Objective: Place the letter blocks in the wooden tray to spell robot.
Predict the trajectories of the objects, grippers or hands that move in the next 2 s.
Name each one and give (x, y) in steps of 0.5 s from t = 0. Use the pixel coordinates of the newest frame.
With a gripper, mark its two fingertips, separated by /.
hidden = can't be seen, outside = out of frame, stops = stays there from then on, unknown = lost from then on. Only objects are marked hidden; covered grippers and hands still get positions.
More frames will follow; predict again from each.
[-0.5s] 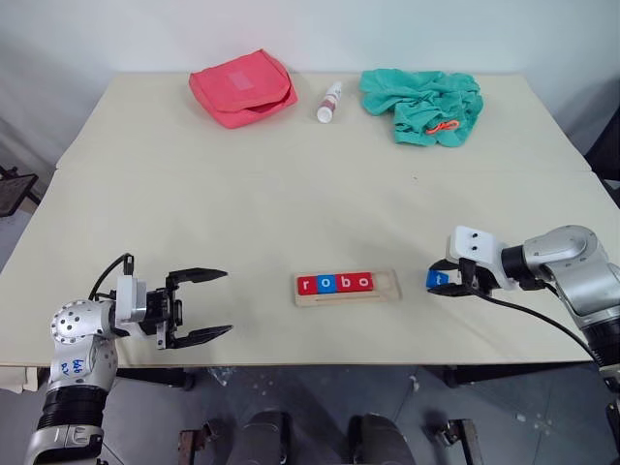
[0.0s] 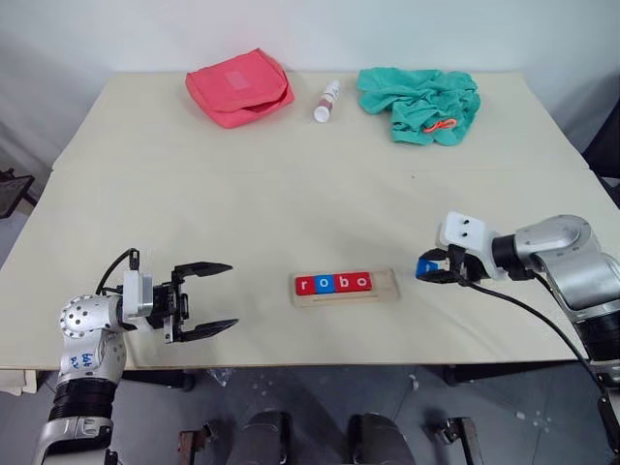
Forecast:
blue letter t block: (427, 268) (389, 273) (385, 277) (384, 279) (383, 281)
left gripper: (232, 267)/(238, 321) (236, 266)/(242, 317) (236, 267)/(243, 318) (232, 257)/(244, 304) (228, 247)/(245, 291)
right gripper: (418, 258)/(417, 278) (380, 262)/(379, 284) (381, 264)/(383, 288) (405, 260)/(406, 294) (430, 255)/(430, 300)

